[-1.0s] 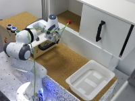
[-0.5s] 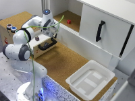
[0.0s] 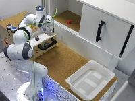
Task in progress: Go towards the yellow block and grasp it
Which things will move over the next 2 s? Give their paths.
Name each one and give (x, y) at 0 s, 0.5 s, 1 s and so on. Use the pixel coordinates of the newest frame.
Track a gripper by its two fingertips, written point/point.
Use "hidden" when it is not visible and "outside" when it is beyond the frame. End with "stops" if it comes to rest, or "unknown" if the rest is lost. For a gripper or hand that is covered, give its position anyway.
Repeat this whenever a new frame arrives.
gripper: (49, 27)/(41, 26) (43, 22)/(35, 23) (38, 19)/(31, 22) (36, 19)/(30, 22) (35, 20)/(30, 23)

